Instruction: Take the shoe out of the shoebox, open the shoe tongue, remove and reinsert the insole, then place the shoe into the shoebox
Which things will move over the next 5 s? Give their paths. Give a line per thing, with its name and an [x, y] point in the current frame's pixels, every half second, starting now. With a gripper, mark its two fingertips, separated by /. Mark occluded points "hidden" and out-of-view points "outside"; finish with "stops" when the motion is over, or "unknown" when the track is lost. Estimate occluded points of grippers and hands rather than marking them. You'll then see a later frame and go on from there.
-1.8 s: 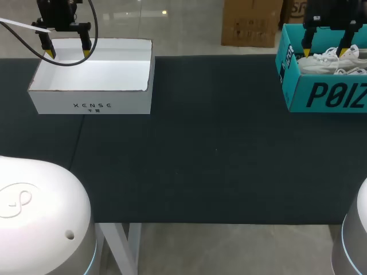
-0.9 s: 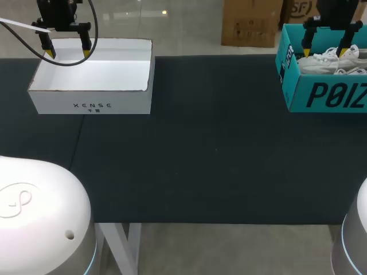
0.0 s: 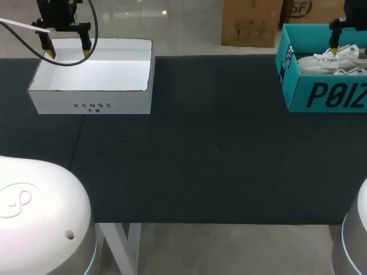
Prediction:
white sneaker: [350, 80] [350, 80] [350, 80] [350, 80] [350, 80] [350, 80] [350, 80] [350, 77] [351, 75] [351, 71] [354, 60]
robot's right gripper: [334, 55]/[363, 54] [343, 58]/outside [353, 55]/outside outside outside outside outside outside outside outside outside

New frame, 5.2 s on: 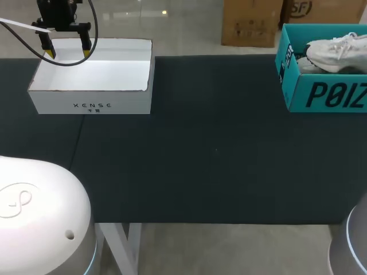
white sneaker: [355, 55] [348, 53] [336, 59] [307, 93] [278, 128] [257, 146] [247, 141] [243, 145] [247, 149] stops
robot's right gripper: outside outside outside [360, 100]/[364, 99] [324, 129]/[328, 128] [306, 132]/[310, 131] [295, 130]/[298, 130] [290, 135]/[294, 135] [281, 131]/[306, 128] [291, 134]/[317, 122] [296, 138]/[318, 122]

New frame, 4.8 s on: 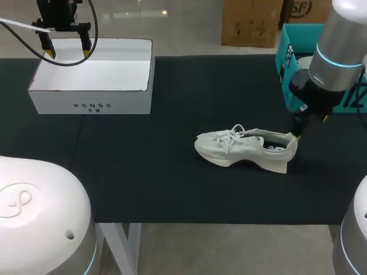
robot's right gripper: [296, 138]/[318, 122] [296, 138]/[318, 122] [295, 145]/[308, 122] [313, 148]/[318, 122] [332, 144]/[332, 119] [340, 145]/[337, 121] [332, 156]/[332, 132] [327, 161]/[331, 138] [325, 163]/[328, 141] [313, 168]/[316, 145] [299, 172]/[301, 149]

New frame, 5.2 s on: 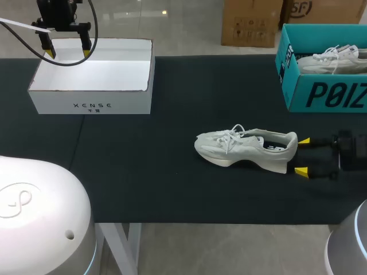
robot's left gripper: [57, 58]/[86, 58] [57, 58]/[86, 58] [57, 58]/[86, 58] [57, 58]/[86, 58] [57, 58]/[86, 58] [57, 58]/[86, 58] [57, 58]/[86, 58] [88, 51]/[116, 52] [152, 64]/[181, 67] [155, 64]/[184, 67] [163, 68]/[192, 73]
robot's right gripper: [295, 170]/[298, 148] [290, 168]/[292, 147] [284, 169]/[286, 148] [280, 169]/[282, 148] [279, 168]/[281, 147] stops

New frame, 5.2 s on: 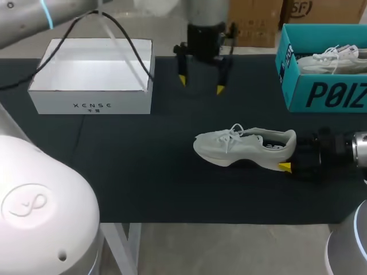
robot's left gripper: [188, 83]/[217, 90] [219, 96]/[249, 103] [234, 117]/[263, 124] [236, 129]/[264, 136] [239, 134]/[266, 142] [249, 136]/[259, 139] [250, 130]/[250, 130] [231, 124]/[232, 125] [231, 126]/[251, 130] [234, 133]/[255, 138] [236, 136]/[238, 136]

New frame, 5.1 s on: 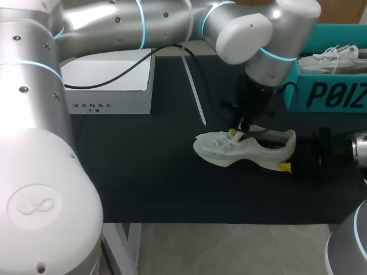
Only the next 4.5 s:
robot's left gripper: [234, 135]/[237, 136] [221, 138]/[228, 138] [219, 128]/[239, 130] [237, 119]/[266, 133] [242, 117]/[262, 139] [252, 115]/[258, 142] [259, 116]/[251, 140] [262, 125]/[260, 135] [265, 136]/[265, 136] [262, 147]/[262, 147]

